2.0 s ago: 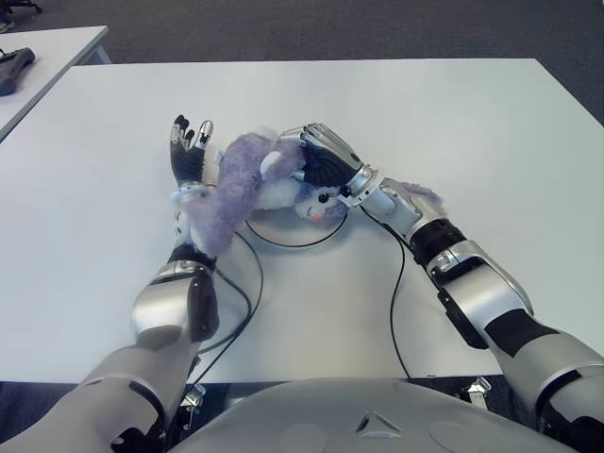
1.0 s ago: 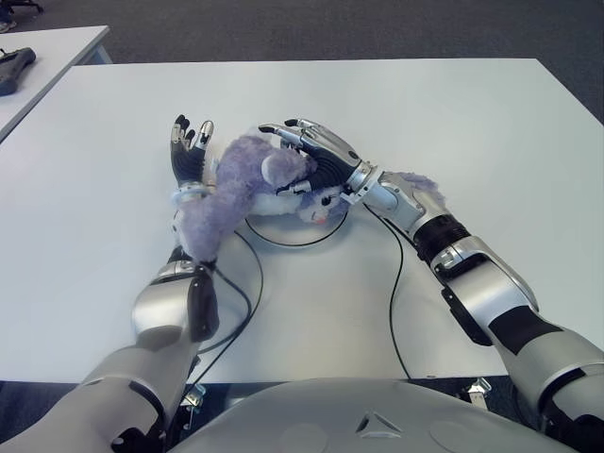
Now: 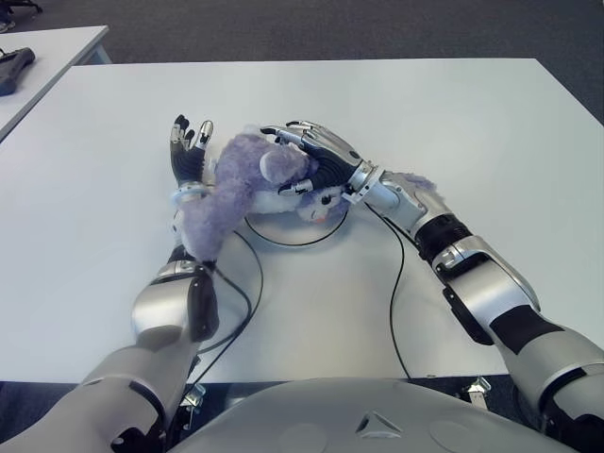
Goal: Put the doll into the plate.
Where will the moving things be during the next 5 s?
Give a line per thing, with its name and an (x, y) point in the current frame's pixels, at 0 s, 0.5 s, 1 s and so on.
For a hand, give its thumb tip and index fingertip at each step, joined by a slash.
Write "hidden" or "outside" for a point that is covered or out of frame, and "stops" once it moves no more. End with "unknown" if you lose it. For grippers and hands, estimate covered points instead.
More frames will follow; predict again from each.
right robot hand: (279, 192)/(261, 130) (285, 182)/(265, 120) (288, 164)/(271, 103) (292, 128)/(276, 64) (300, 90)/(288, 30) (319, 63)/(313, 15) (334, 46)/(330, 8) (352, 48)/(354, 18) (370, 49)/(377, 28) (389, 50)/(398, 37) (404, 58)/(415, 52)

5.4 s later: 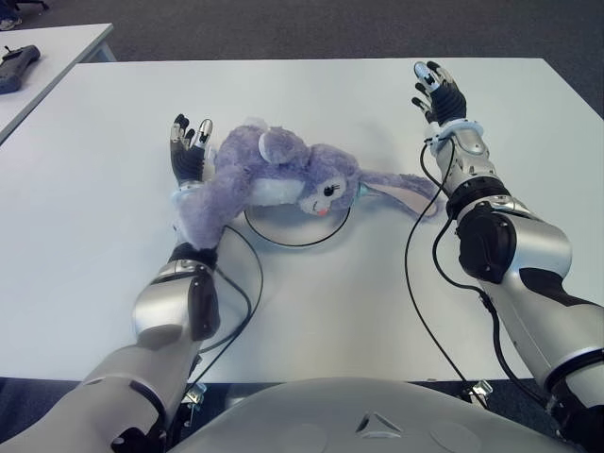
purple plush rabbit doll: (277, 179) (276, 180) (275, 180) (273, 181) (264, 182) (255, 183) (246, 185) (236, 189) (227, 193) (222, 195) (218, 198)
white plate with dark rim: (296, 205) (296, 205) (296, 205) (294, 205) (287, 205) (280, 205) (273, 205) (269, 205) (266, 206) stops
right robot hand: (416, 65)/(428, 63) (413, 81)/(426, 79) (409, 96)/(424, 96) (405, 109)/(420, 109) (393, 113)/(407, 110) (382, 117)/(394, 111) (371, 121)/(380, 112) (357, 127)/(366, 114) (343, 134)/(355, 116) (331, 142)/(349, 117) (323, 145)/(347, 117)

